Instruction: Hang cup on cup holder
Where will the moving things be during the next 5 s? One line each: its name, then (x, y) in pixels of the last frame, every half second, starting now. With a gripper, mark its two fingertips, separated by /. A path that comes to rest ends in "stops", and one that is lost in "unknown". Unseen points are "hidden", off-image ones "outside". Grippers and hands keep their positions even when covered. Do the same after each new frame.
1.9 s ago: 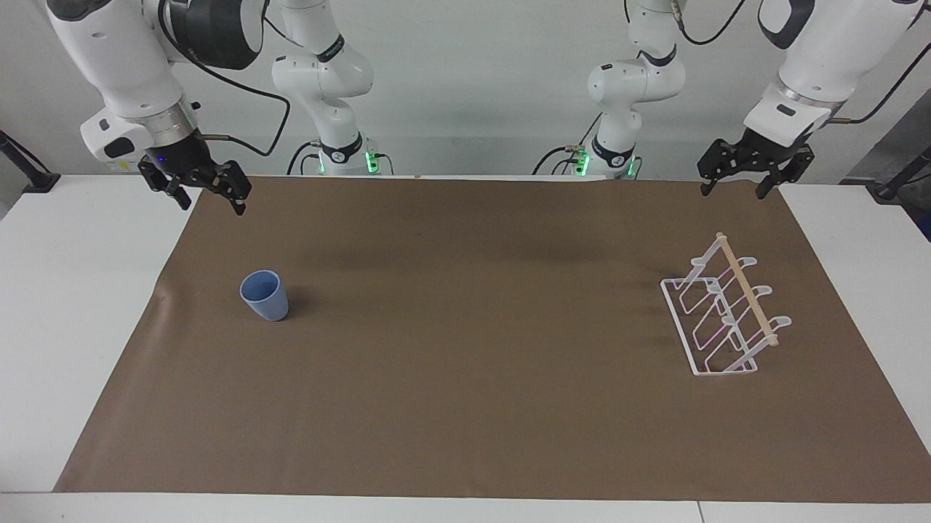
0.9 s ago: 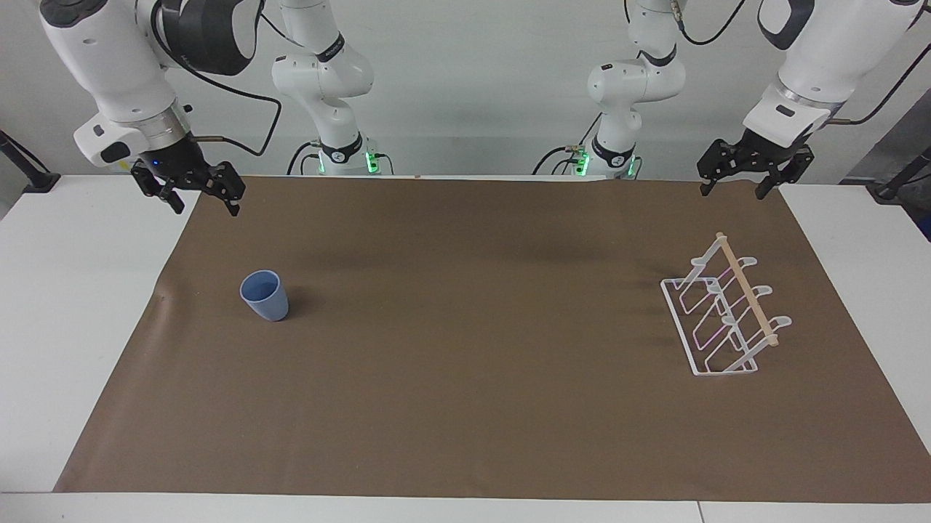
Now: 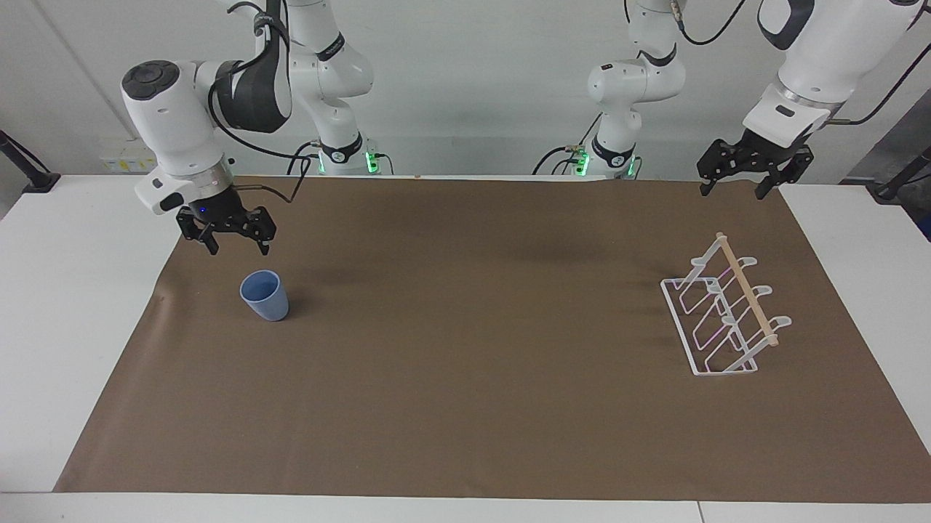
blue cup: (265, 295) (265, 295) (265, 295) (265, 295) (264, 295) (266, 295) (276, 294) (308, 290) (343, 284) (396, 271) (452, 251)
robot's left gripper: (707, 191)/(759, 193) (707, 191)/(758, 194) (706, 192)/(757, 194) (705, 192)/(756, 195) (705, 192)/(756, 195) (705, 192)/(756, 195) (705, 192)/(756, 195) (705, 192)/(755, 195) (701, 190)/(735, 187) (680, 183)/(693, 171) (645, 195)/(643, 177)
robot's right gripper: (217, 251)/(264, 252) (246, 272)/(290, 271) (254, 287)/(297, 285) (259, 287)/(300, 285) (277, 290)/(286, 289) (281, 289)/(283, 289) (291, 285)/(294, 284) (317, 276)/(319, 275) (349, 270)/(350, 268) (395, 254)/(396, 252) (447, 232)/(448, 230)

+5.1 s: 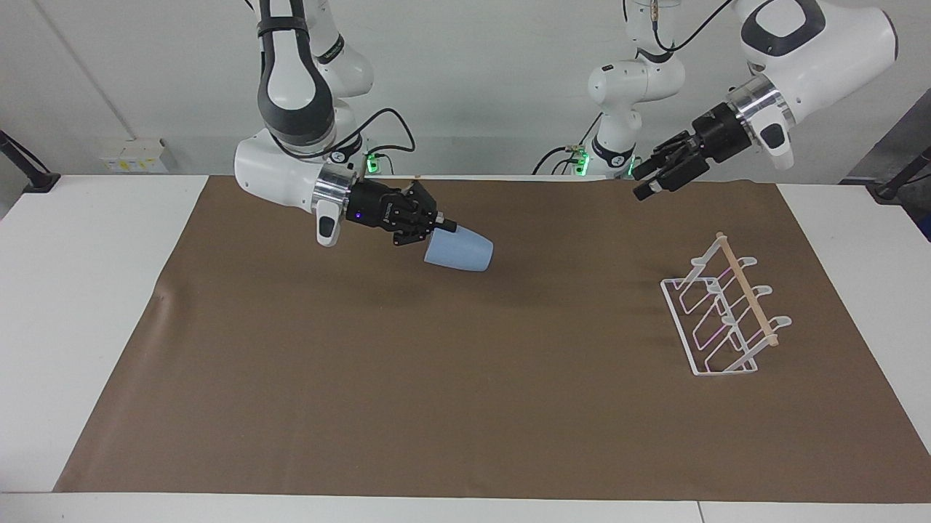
blue cup: (460, 248) (518, 228) (541, 215) (548, 209) (553, 206) (553, 206) (553, 206) (553, 208) (553, 210) (572, 214) (612, 219)
robot's left gripper: (638, 195)/(636, 176) (585, 213)/(582, 187) (571, 215)/(567, 190) (575, 219)/(566, 195) (585, 224)/(574, 199) (568, 215)/(566, 197) (567, 215)/(570, 201) (557, 218)/(561, 208) (557, 219)/(561, 209) (569, 226)/(574, 217) (613, 233)/(628, 223)
robot's right gripper: (455, 231)/(456, 229) (515, 209)/(516, 207) (536, 197)/(537, 195) (544, 190)/(545, 188) (550, 187)/(551, 184) (550, 187)/(551, 184) (550, 186)/(551, 184) (548, 189)/(549, 187) (546, 193)/(549, 186) (534, 209)/(553, 173) (520, 218)/(547, 178)

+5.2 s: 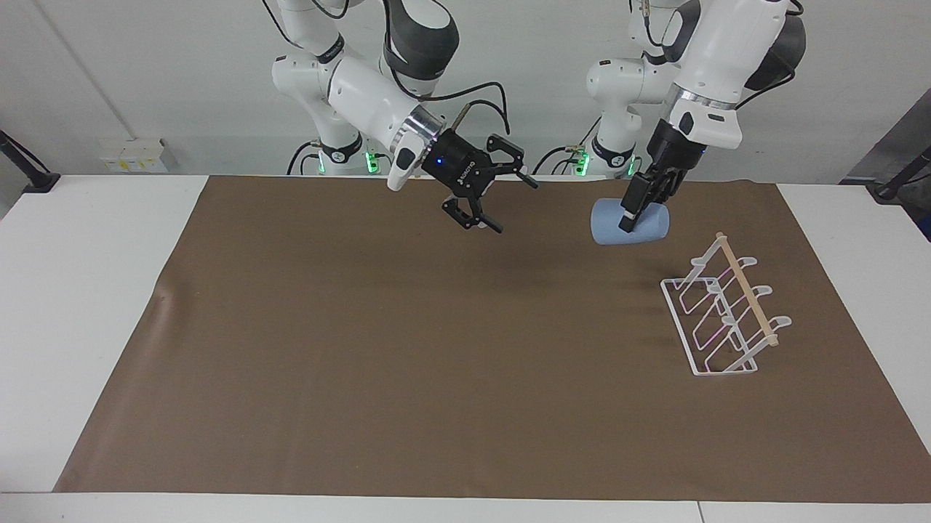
blue cup: (630, 221) (691, 238) (745, 276) (757, 305) (751, 312) (740, 315) (739, 315) (715, 330) stops
robot's left gripper: (627, 229)/(647, 218) (679, 236)/(707, 222) (745, 288)/(776, 272) (754, 314)/(787, 297) (741, 319)/(775, 303) (731, 321)/(764, 305) (731, 322)/(763, 307) (730, 321)/(772, 302) (729, 310)/(770, 291) (724, 248)/(774, 238) (715, 216)/(767, 214)
robot's right gripper: (504, 229)/(537, 188) (451, 255)/(488, 220) (364, 257)/(407, 233) (277, 239)/(327, 224) (226, 218)/(277, 212) (216, 203)/(266, 199) (209, 209)/(258, 208) (188, 215)/(240, 217) (176, 219)/(230, 223) (172, 209)/(227, 212) (173, 209)/(227, 212)

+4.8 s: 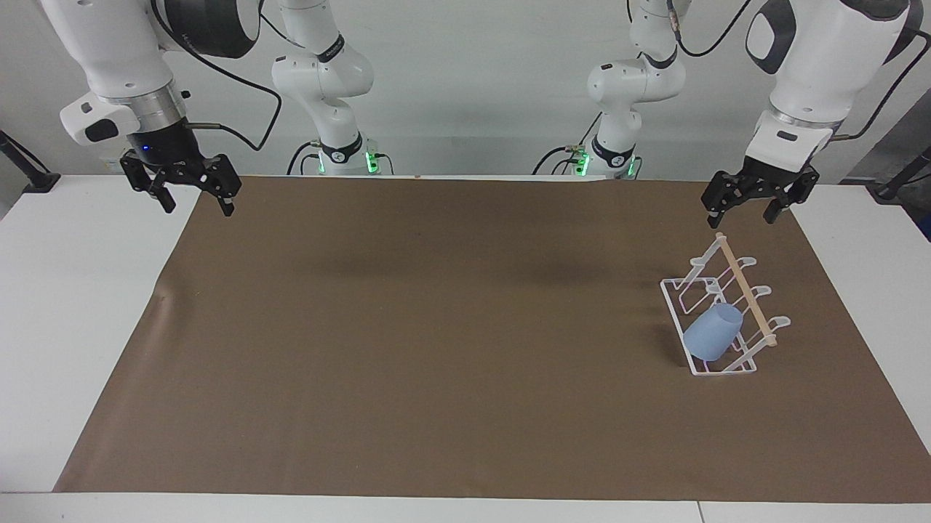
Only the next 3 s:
robot's left gripper: (716, 222)/(768, 217) (713, 210)/(764, 208) (714, 202)/(766, 201) (721, 195)/(774, 194) (718, 191)/(770, 190) (714, 190)/(764, 191) (708, 190)/(760, 192)

